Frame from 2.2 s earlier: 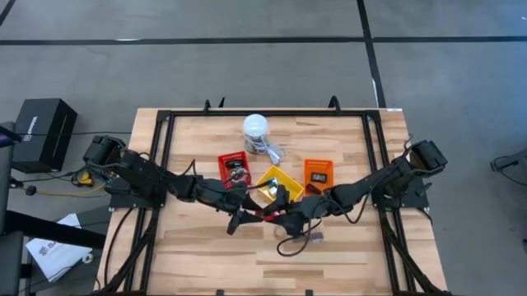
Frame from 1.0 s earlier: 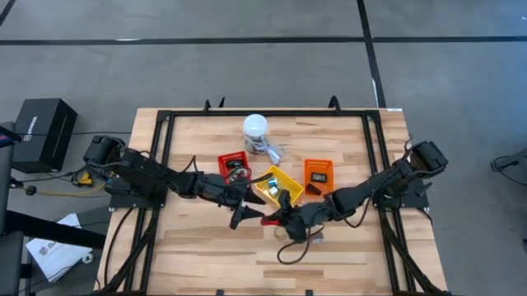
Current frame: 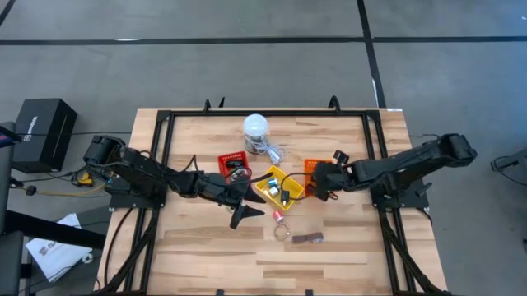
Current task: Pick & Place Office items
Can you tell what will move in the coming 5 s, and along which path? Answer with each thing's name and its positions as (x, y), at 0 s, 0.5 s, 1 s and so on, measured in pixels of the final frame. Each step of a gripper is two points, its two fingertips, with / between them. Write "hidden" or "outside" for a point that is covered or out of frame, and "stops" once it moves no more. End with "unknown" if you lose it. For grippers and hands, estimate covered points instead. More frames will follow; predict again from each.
brown metal latch: (308, 238) (308, 238) (308, 238) (308, 238) hidden hidden hidden hidden hidden hidden (267, 185)
robot's left gripper: (266, 203)/(264, 213) (265, 203)/(264, 214) (265, 204)/(264, 213) (265, 204)/(264, 213) (265, 204)/(264, 213) (265, 205)/(264, 213) (265, 205)/(264, 213) (265, 205)/(264, 213) (265, 204)/(264, 214) (266, 198)/(265, 211) (266, 181)/(268, 190)
robot's right gripper: (318, 173)/(319, 170) (315, 177)/(318, 171) (302, 193)/(305, 184) (311, 233)/(310, 223) (315, 241)/(314, 230) (314, 241)/(314, 229) (317, 239)/(316, 228) (315, 233)/(315, 233) (298, 225)/(298, 224) (277, 196)/(277, 196) (266, 177)/(266, 176)

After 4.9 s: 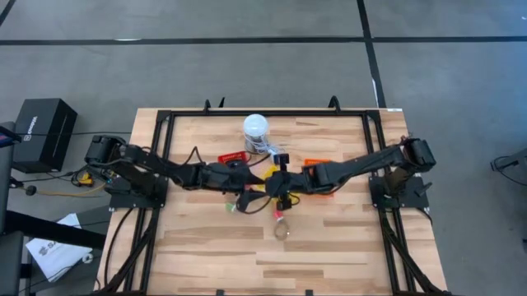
brown metal latch: (268, 186) (267, 183) (262, 178) (262, 178) (261, 178) (255, 174) (231, 164) stops
robot's left gripper: (266, 183)/(268, 193) (263, 175)/(267, 183) (264, 175)/(266, 184) (265, 178)/(266, 181) (265, 179)/(265, 179) (261, 177)/(261, 177) (236, 163)/(236, 164) (229, 165)/(230, 167) (227, 163)/(232, 169) (230, 174)/(234, 182) (230, 205)/(230, 215)
robot's right gripper: (266, 179)/(266, 179) (268, 177)/(268, 177) (264, 171)/(264, 171) (264, 171)/(264, 171) (266, 176)/(266, 175) (268, 183)/(269, 173) (270, 188)/(271, 177) (271, 199)/(270, 189) (272, 209)/(271, 199) (275, 224)/(275, 214) (277, 225)/(278, 216)

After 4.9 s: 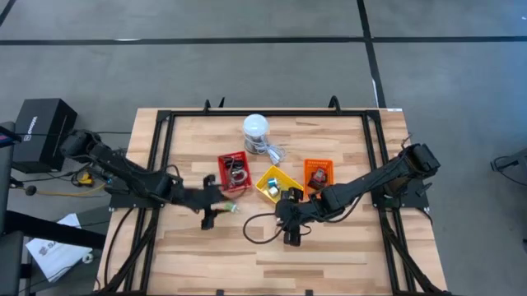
green push button: (231, 207) hidden hidden hidden (265, 184) (268, 185) stops
robot's left gripper: (230, 199)/(230, 209) (235, 201)/(234, 214) (234, 206)/(232, 217) (248, 208)/(247, 215) (270, 181)/(270, 190) (269, 181)/(269, 190) (270, 179)/(270, 190) (270, 180)/(270, 190) (270, 181)/(270, 190) (269, 204)/(267, 214) (265, 226)/(261, 235)
robot's right gripper: (277, 225)/(279, 216) (276, 226)/(277, 216) (277, 226)/(278, 216) (276, 225)/(277, 216) (286, 227)/(287, 218) (288, 222)/(289, 213) (283, 228)/(285, 219) (280, 225)/(284, 217) (279, 227)/(283, 221) (283, 228)/(287, 222) (290, 241)/(293, 234)

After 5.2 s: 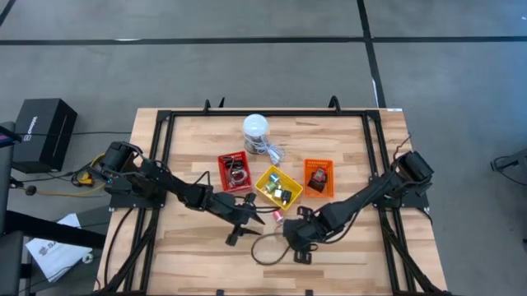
metal ring clamp: (282, 232) (282, 232) hidden hidden hidden hidden (268, 232) stops
robot's right gripper: (292, 244)/(293, 236) (282, 251)/(280, 243) (280, 244)/(278, 236) (282, 240)/(281, 236) (283, 235)/(282, 234) (273, 237)/(273, 237) (268, 240)/(268, 240) (268, 237)/(268, 237) (269, 235)/(269, 235) (270, 233)/(270, 233) (272, 236)/(270, 230)

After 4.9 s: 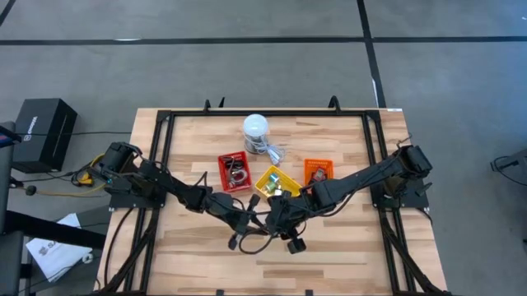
metal ring clamp: (267, 229) (270, 228) (255, 197) (244, 180) (239, 174) stops
robot's left gripper: (268, 233)/(267, 236) (268, 230)/(267, 233) (259, 201)/(259, 203) (245, 171)/(246, 173) (241, 163)/(242, 168) stops
robot's right gripper: (271, 236)/(269, 231) (289, 230)/(288, 222) (310, 208)/(309, 200) (305, 189)/(306, 182) (295, 179)/(297, 173) (288, 185)/(290, 178) (290, 212)/(292, 199) (284, 227)/(286, 215) (282, 212)/(286, 201) (279, 217)/(281, 206) (275, 214)/(278, 203)

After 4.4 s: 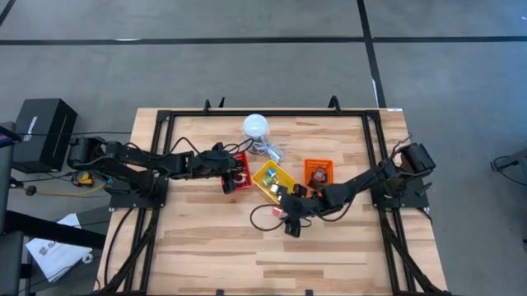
red push button: (278, 211) (278, 212) (278, 212) (278, 212) (274, 219) hidden hidden hidden hidden hidden (271, 178)
robot's left gripper: (242, 163)/(244, 170) (242, 163)/(244, 170) (242, 163)/(244, 169) (242, 163)/(244, 169) (242, 163)/(244, 169) (242, 163)/(245, 169) (242, 163)/(245, 169) (242, 163)/(245, 169) (242, 163)/(245, 170) (238, 164)/(239, 170) (221, 165)/(221, 169)
robot's right gripper: (280, 218)/(282, 206) (275, 214)/(278, 203) (276, 218)/(278, 207) (275, 216)/(277, 207) (275, 224)/(276, 216) (266, 203)/(267, 195) (269, 186)/(271, 179) (273, 184)/(276, 173) (278, 177)/(281, 166) (283, 180)/(285, 166) (312, 180)/(315, 168)

